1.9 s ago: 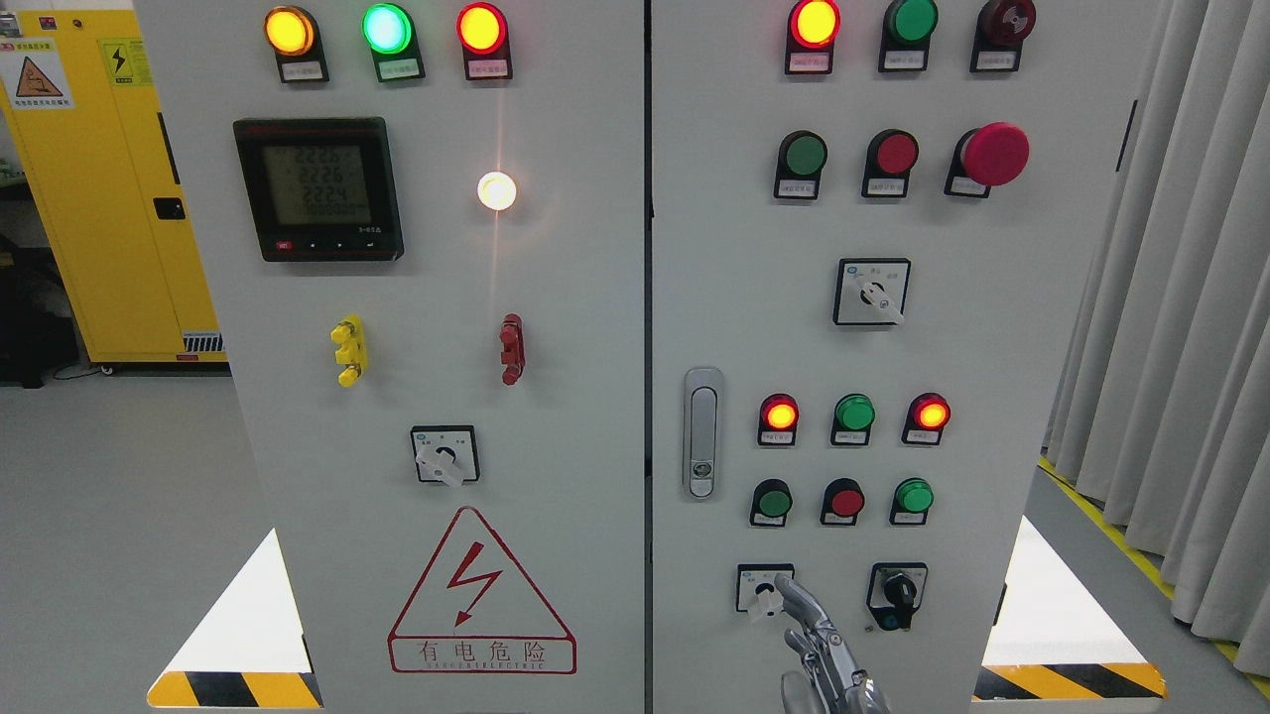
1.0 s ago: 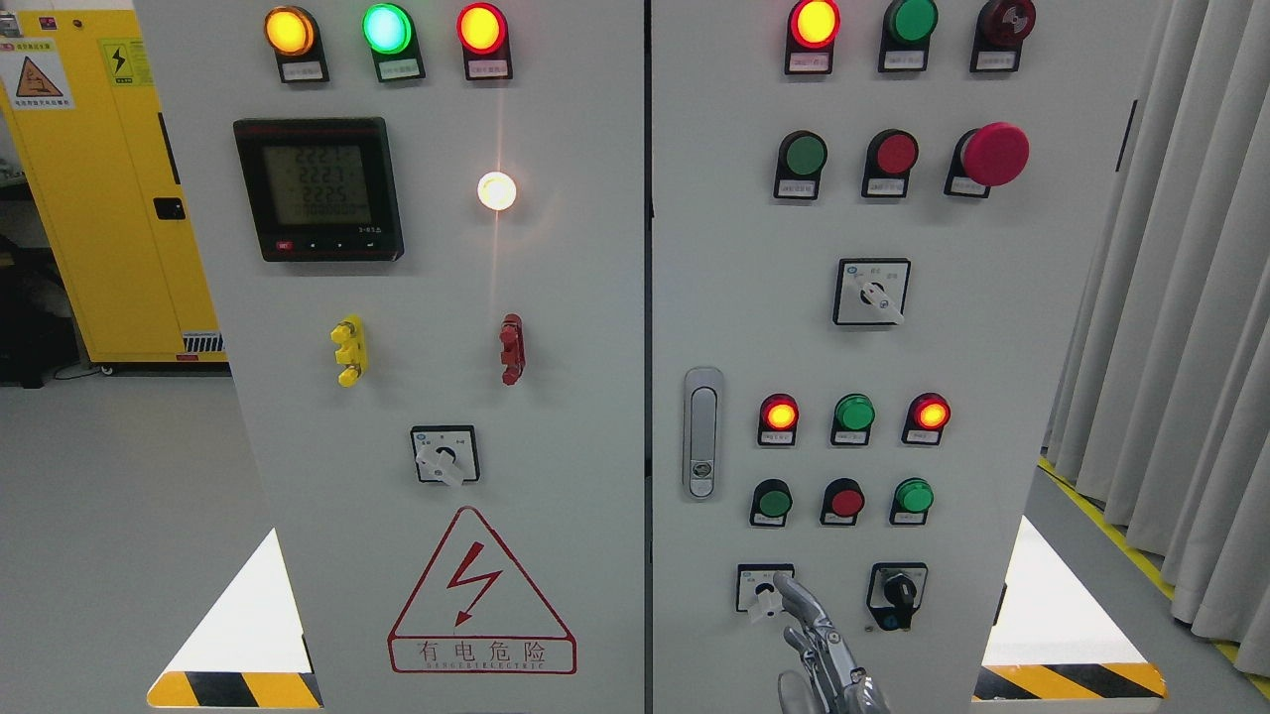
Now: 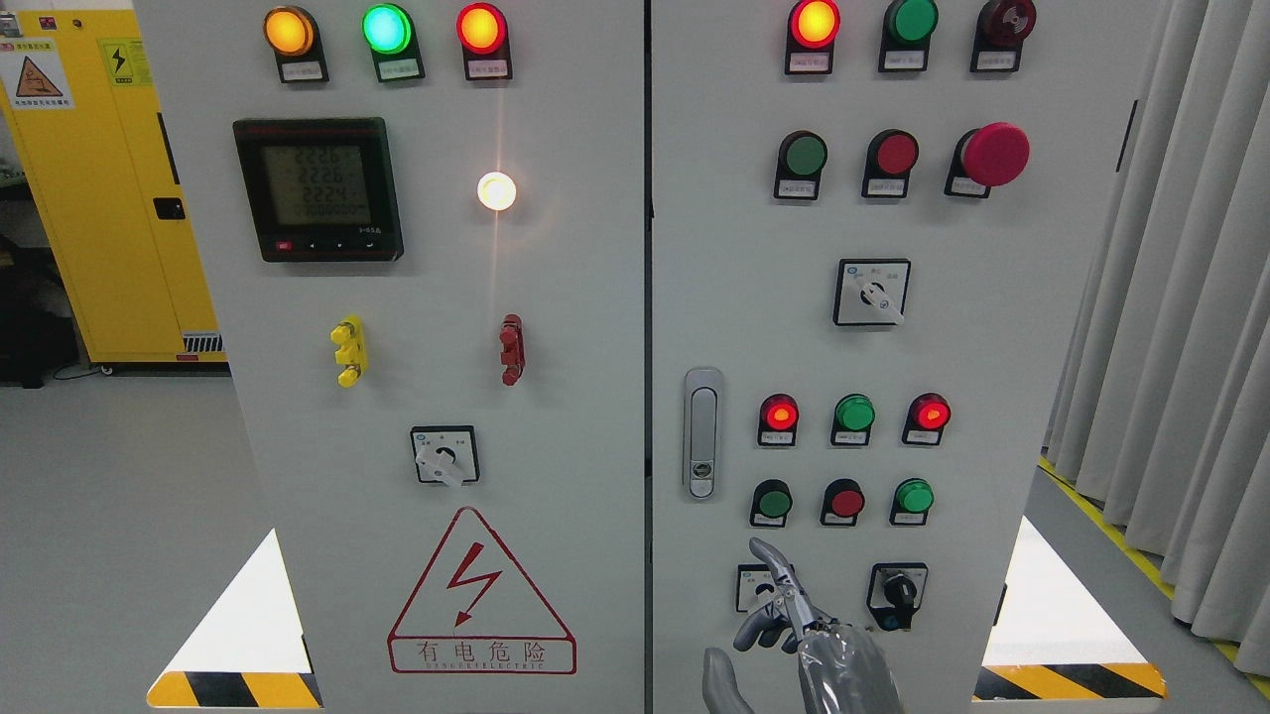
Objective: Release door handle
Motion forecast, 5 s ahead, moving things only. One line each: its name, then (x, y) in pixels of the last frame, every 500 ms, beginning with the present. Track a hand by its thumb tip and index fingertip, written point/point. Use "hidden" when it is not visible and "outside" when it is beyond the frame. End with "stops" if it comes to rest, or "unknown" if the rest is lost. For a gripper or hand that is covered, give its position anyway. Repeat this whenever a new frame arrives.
grey robot hand: (712, 653)/(752, 541) (689, 621)/(726, 510) (681, 585)/(708, 474) (671, 583)/(701, 473) (666, 577)/(697, 470) (670, 570)/(699, 468) (674, 567)/(700, 467) (676, 566)/(701, 466) (676, 570)/(701, 467) stops

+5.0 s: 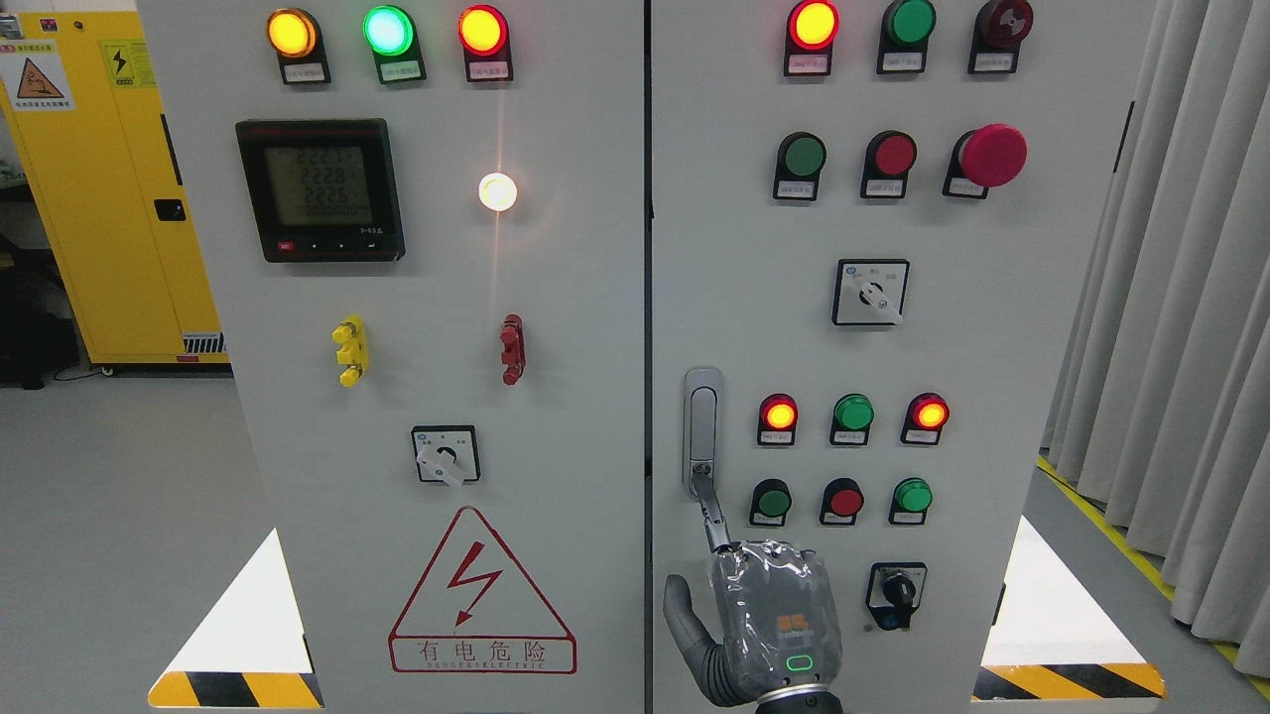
grey robot hand: (675, 579)/(701, 472) (675, 581)/(701, 474) (676, 586)/(701, 482) (678, 585)/(698, 494) (680, 582)/(695, 507) (683, 579)/(693, 520) (671, 564)/(706, 553) (662, 536)/(720, 563) (661, 497)/(733, 534) (670, 482)/(737, 516) (675, 467)/(740, 503)

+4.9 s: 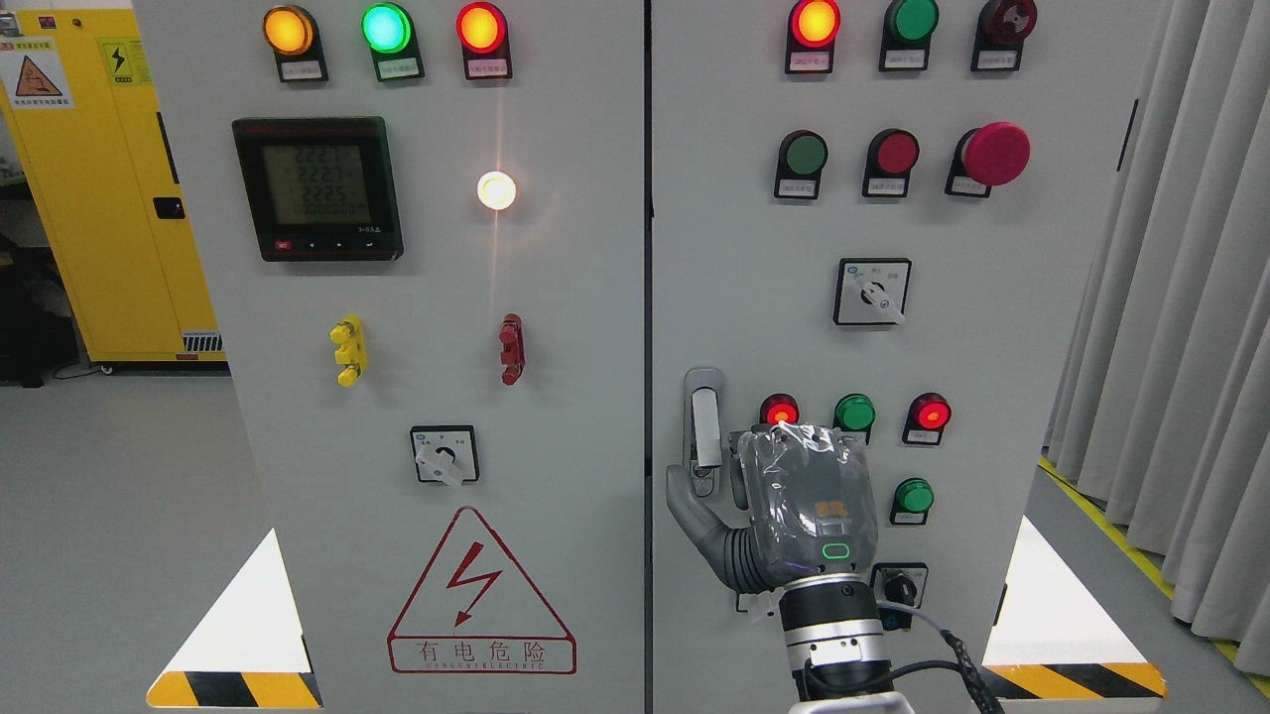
grey robot hand: (675, 468)/(740, 504) (679, 464)/(742, 500) (682, 461)/(743, 497) (686, 457)/(744, 496) (690, 454)/(745, 495) (695, 451)/(747, 494) (699, 450)/(749, 494) (702, 450)/(751, 494) (706, 449)/(756, 492) (711, 447)/(761, 491) (718, 445)/(766, 489)

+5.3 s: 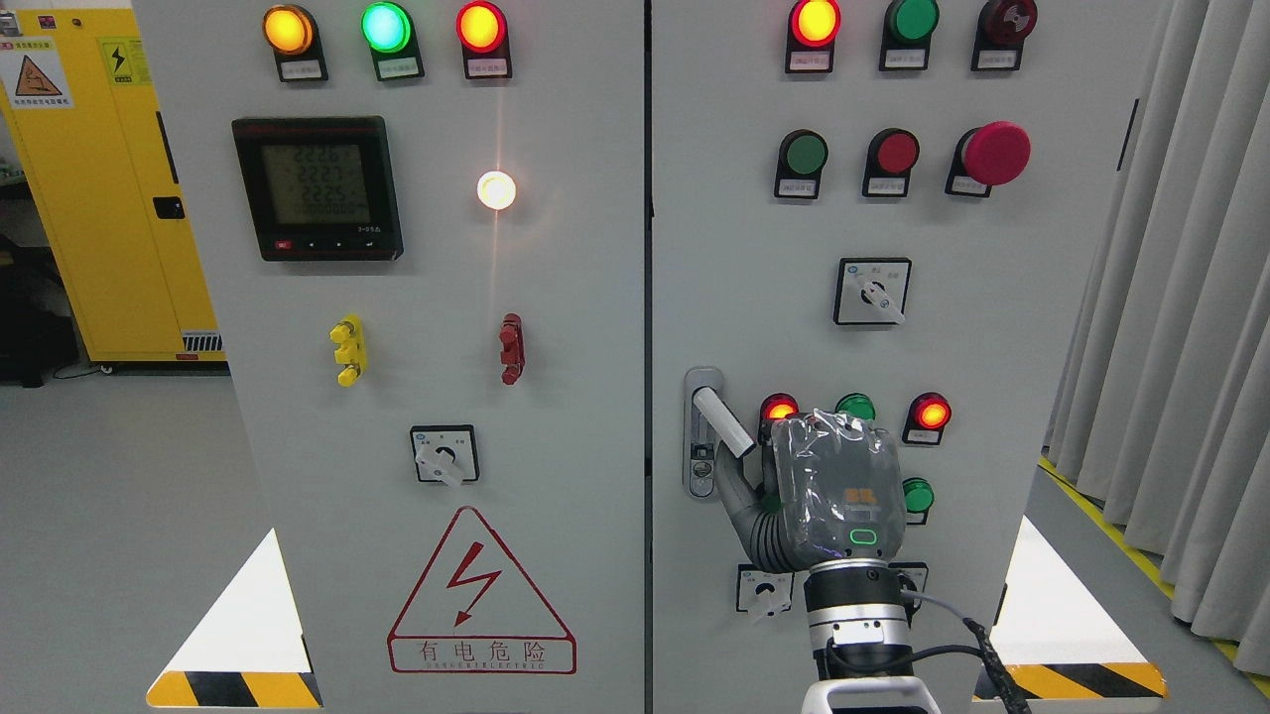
grey robot hand: (722, 444)/(768, 488) (727, 444)/(771, 487) (731, 441)/(777, 486) (737, 438)/(780, 484) (743, 434)/(783, 481) (744, 430)/(786, 476) (744, 426)/(788, 473) (744, 424)/(789, 471) (745, 429)/(791, 477) (751, 453)/(795, 494) (758, 487)/(801, 514)

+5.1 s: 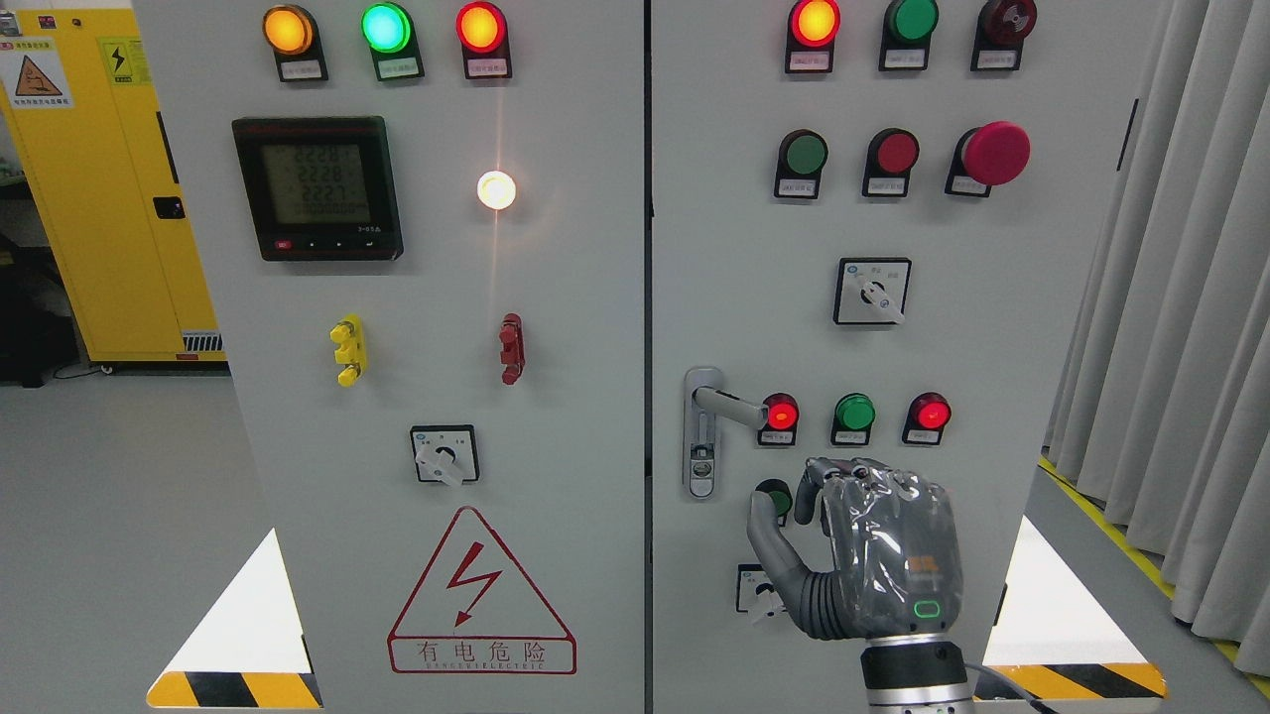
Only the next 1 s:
grey robot hand: (760, 494)/(802, 518) (796, 514)/(822, 482) (849, 510)/(889, 409)

